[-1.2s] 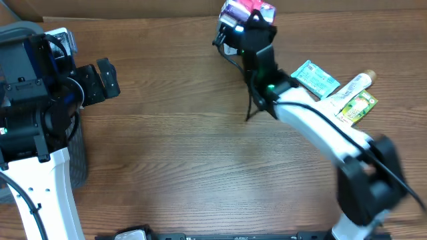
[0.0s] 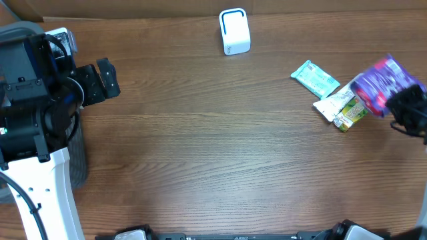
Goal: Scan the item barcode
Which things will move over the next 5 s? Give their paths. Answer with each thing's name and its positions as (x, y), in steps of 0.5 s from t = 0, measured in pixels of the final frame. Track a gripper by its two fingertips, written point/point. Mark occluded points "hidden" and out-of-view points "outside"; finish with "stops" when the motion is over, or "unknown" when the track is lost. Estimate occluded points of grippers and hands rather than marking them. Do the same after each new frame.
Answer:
purple packet: (388, 86) (381, 114) (380, 124) stops
robot's left gripper: (68, 83)/(111, 71) (68, 83)/(111, 71) (68, 83)/(111, 71) (68, 83)/(111, 71) (68, 83)/(111, 71) (68, 83)/(111, 71) (68, 83)/(111, 71) (68, 83)/(111, 71) (68, 83)/(111, 71) (68, 83)/(111, 71) (79, 71)/(126, 64)
robot's right gripper: (393, 103)/(393, 103) (380, 107)/(390, 132) (396, 86)/(415, 115) (354, 114)/(379, 126) (352, 120)/(385, 127) (330, 113)/(370, 103) (316, 128)/(354, 122) (314, 136)/(350, 133) stops

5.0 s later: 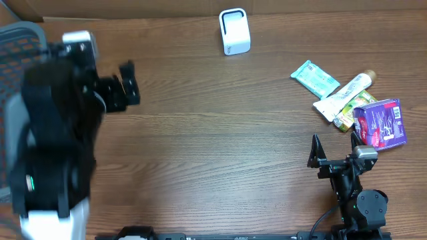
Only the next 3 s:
robot's left gripper: (80, 71)/(128, 65) (104, 117)/(146, 117) (119, 137)/(156, 137) (124, 142)/(159, 141) stops

